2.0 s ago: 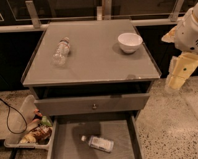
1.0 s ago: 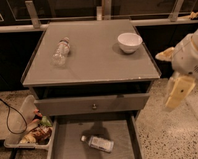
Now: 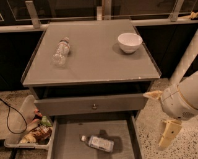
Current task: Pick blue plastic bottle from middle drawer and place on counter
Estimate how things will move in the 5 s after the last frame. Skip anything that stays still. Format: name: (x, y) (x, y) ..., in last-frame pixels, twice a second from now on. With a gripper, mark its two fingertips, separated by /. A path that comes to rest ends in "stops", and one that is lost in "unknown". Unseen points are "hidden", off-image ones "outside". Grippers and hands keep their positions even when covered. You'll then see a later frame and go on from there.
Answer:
robot gripper: (143, 95)/(159, 149) (141, 100)/(151, 153) (138, 106)/(138, 153) (135, 110)/(128, 152) (130, 115)/(122, 155) (126, 119)/(116, 158) (120, 123)/(108, 158) (116, 123)/(104, 156) (111, 123)/(101, 154) (109, 123)/(103, 156) (108, 126)/(106, 158)

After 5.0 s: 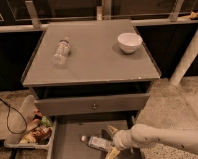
blue plastic bottle: (99, 143) (99, 143) (99, 143) (99, 143) (98, 143) (98, 143) (98, 144) (104, 140) (114, 134) (125, 123) (134, 109)
robot gripper: (108, 126)/(106, 158) (108, 126)/(105, 158) (108, 128)/(104, 158) (108, 130)/(103, 158) (107, 133)/(102, 157) (105, 136)/(101, 154) (105, 138)/(101, 152) (111, 134)/(108, 149) (120, 127)/(118, 144) (131, 115)/(131, 134) (140, 100)/(144, 121)

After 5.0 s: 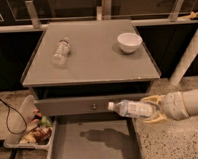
blue plastic bottle: (134, 109) (133, 104) (128, 89) (120, 78) (116, 74) (111, 65) (103, 50) (102, 44) (104, 43) (102, 48) (100, 53)
robot gripper: (140, 100)/(144, 121) (139, 95)/(142, 116) (135, 78)/(138, 101) (127, 66)/(130, 89) (124, 62)/(127, 86) (119, 55)/(121, 78) (113, 42)/(113, 63) (111, 39)/(109, 57) (114, 39)/(108, 54) (111, 43)/(105, 58) (108, 48)/(102, 62)

